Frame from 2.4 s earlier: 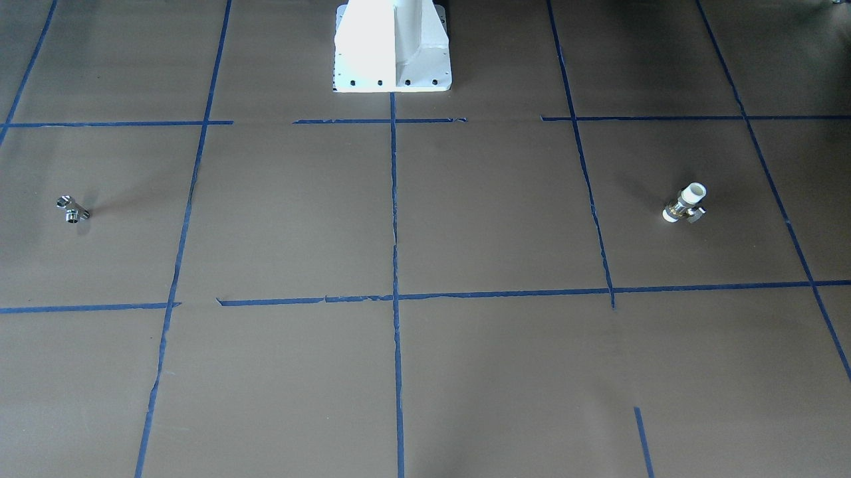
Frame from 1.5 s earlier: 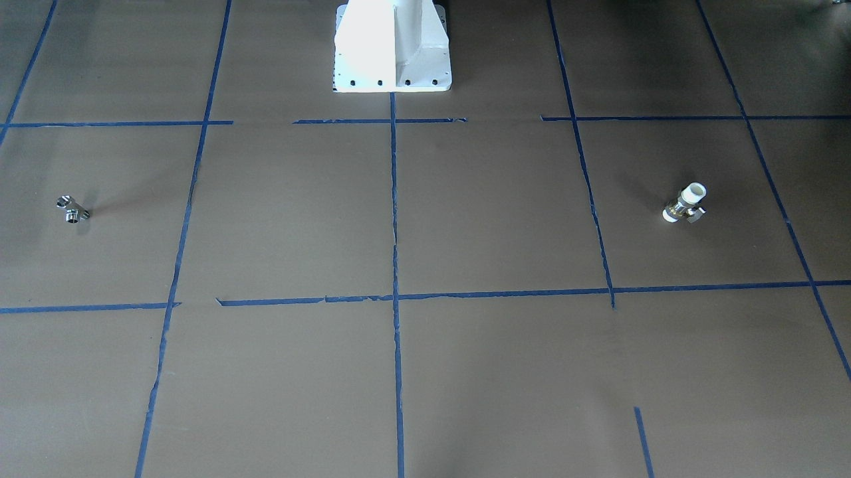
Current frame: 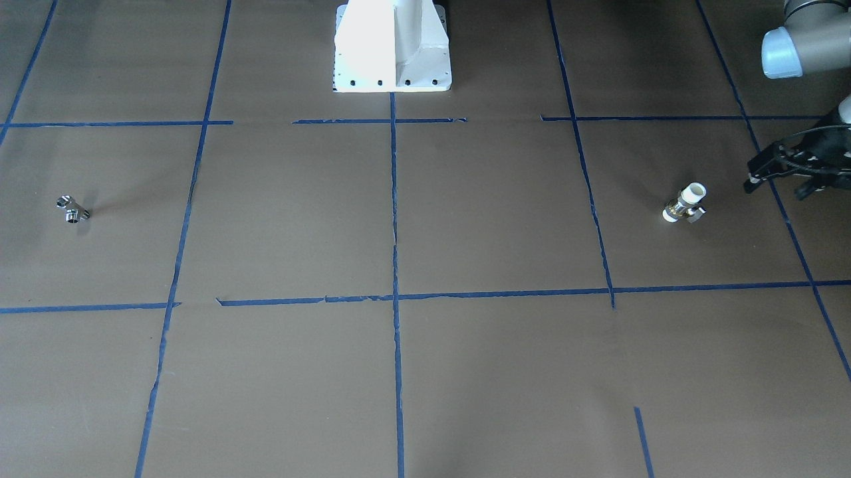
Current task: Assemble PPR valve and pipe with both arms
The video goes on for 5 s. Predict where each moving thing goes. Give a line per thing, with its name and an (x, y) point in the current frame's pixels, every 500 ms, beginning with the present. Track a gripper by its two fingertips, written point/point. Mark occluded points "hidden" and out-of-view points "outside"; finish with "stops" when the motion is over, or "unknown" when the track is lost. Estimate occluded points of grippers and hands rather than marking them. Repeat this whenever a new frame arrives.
white PPR valve: (685, 203) (685, 203) (685, 203) (685, 203) (685, 203) (685, 203) (659, 199) (629, 193) (591, 189) (485, 193) (437, 197)
robot's left gripper: (794, 197)/(747, 191) (738, 203)/(694, 202) (713, 198)/(671, 197) (704, 199)/(670, 198) (702, 199)/(672, 199) (697, 199)/(680, 198) (697, 195)/(680, 195) (685, 186)/(668, 187) (606, 178)/(587, 180) (477, 183)/(459, 188) (415, 194)/(397, 201)

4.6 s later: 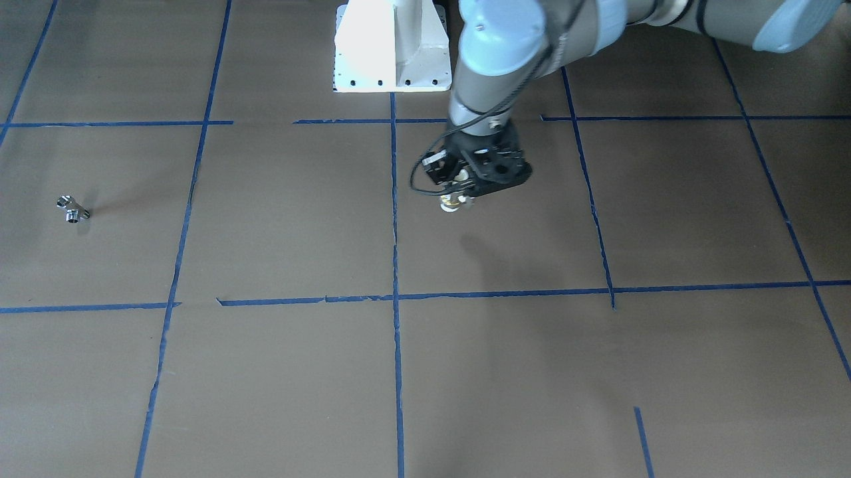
white PPR valve: (456, 194) (431, 198) (405, 203) (395, 204) stops
robot's left gripper: (453, 188)/(434, 193) (408, 197)/(390, 203) (400, 201)/(382, 207) (414, 196)/(373, 208) (421, 189)/(374, 201) (530, 184)/(479, 187) (702, 179)/(648, 170) outside/(824, 154) outside stops
robot's right gripper: outside outside outside outside outside outside outside outside (58, 189)/(3, 201) (83, 187)/(32, 198) (90, 196)/(41, 208)

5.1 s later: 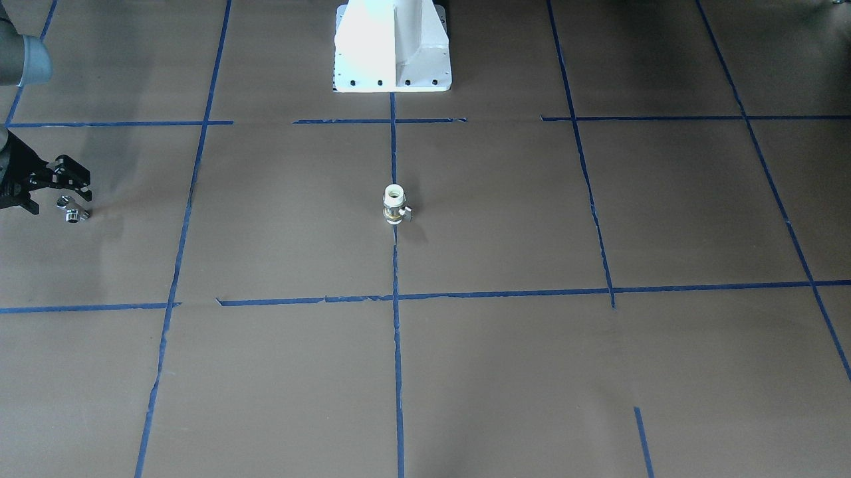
small chrome pipe fitting: (73, 208) (74, 208) (76, 208) (77, 208) (147, 201) (223, 193) (285, 189) (333, 189) (381, 190) (392, 187) (392, 183)
robot's right gripper: (90, 198)/(42, 210) (93, 200)/(47, 213) (82, 210)/(66, 214) (84, 209)/(69, 213) (115, 217)/(100, 222) (200, 205)/(183, 207) (322, 183)/(308, 179) (389, 186)/(375, 180) (398, 196)/(385, 189) (397, 189)/(385, 182) (397, 187)/(385, 180)

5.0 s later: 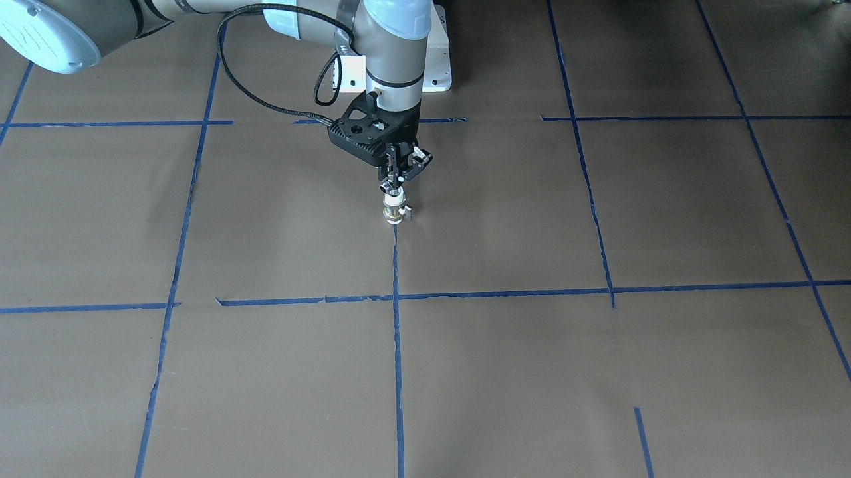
robot's right gripper: (397, 187)/(385, 180) (397, 187)/(384, 180) (394, 187)/(382, 180) (396, 187)/(383, 179) (406, 190)/(372, 171) (404, 197)/(359, 176) (312, 238)/(257, 224) (110, 272)/(42, 276) outside outside outside

